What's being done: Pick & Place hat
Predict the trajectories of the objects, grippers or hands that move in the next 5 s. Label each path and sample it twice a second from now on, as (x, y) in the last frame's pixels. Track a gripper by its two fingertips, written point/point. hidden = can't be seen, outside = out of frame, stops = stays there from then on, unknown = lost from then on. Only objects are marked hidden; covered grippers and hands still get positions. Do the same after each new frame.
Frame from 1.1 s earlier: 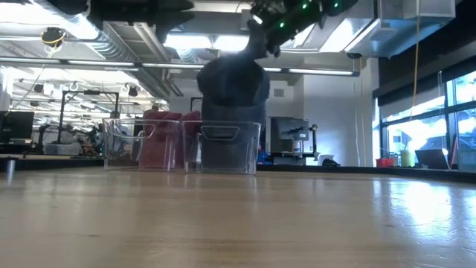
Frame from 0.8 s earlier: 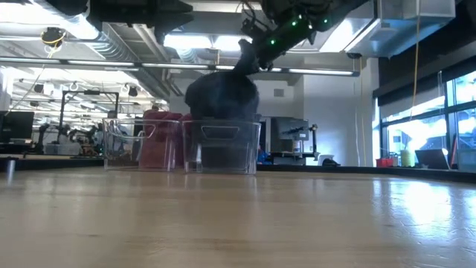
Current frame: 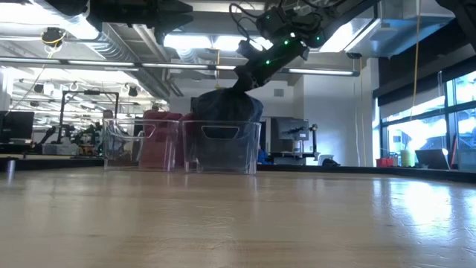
robot's left gripper: (193, 18)/(193, 10) (193, 18)/(193, 10) (168, 20)/(167, 12) (163, 52)/(165, 44) (145, 66)/(147, 58) (133, 75)/(134, 67) (134, 80)/(135, 72) (134, 79)/(135, 72) (134, 79)/(135, 71) (133, 80)/(135, 74) (133, 73)/(135, 67)
robot's right gripper: (232, 94)/(232, 94) (233, 92)/(236, 90) (259, 54)/(262, 59) (317, 26)/(317, 41) (340, 39)/(337, 53) (354, 33)/(350, 48) (356, 41)/(352, 56) (354, 52)/(352, 64) (360, 53)/(358, 66) (357, 66)/(358, 77) (356, 76)/(357, 85)

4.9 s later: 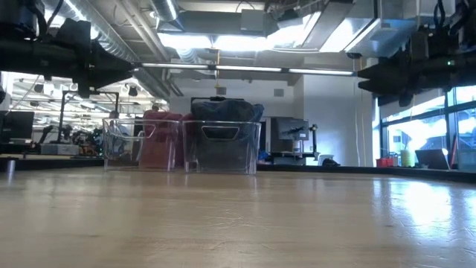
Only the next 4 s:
robot's right gripper: (356, 75)/(357, 85) (361, 75)/(362, 85) (362, 78)/(361, 86) (366, 76)/(361, 85) stops

